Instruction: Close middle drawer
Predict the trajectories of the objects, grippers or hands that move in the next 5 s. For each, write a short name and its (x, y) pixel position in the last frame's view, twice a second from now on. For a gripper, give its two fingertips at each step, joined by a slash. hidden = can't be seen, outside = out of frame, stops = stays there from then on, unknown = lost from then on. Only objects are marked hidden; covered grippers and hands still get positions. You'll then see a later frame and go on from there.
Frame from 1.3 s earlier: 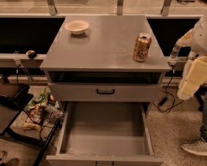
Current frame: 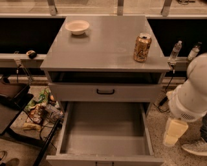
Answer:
gray drawer with black handle: (105, 133) (105, 133) (105, 133) (105, 133) (105, 133) (105, 133) (105, 133) (105, 130) (105, 129) (105, 128) (105, 124)
robot gripper: (168, 94)/(168, 144) (165, 99)/(165, 148) (162, 105)/(162, 152) (160, 125)/(159, 162) (156, 155)/(158, 165) outside outside (133, 160)/(132, 164) (133, 160)/(131, 164) (132, 159)/(131, 162) (130, 155)/(130, 158)

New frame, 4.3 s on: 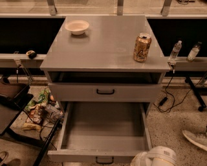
gray drawer with black handle: (105, 129) (105, 125) (105, 120) (105, 115) (105, 110) (105, 106) (105, 104) (105, 103) (105, 102) stops
robot gripper: (133, 160)/(131, 164) (131, 157)/(130, 159) (129, 151)/(128, 153) (126, 144)/(126, 146) (124, 137)/(123, 139) (122, 127)/(121, 129) (121, 124)/(121, 126) (122, 122)/(120, 128) (123, 119)/(118, 136) (125, 117)/(119, 137) (129, 125)/(126, 135)

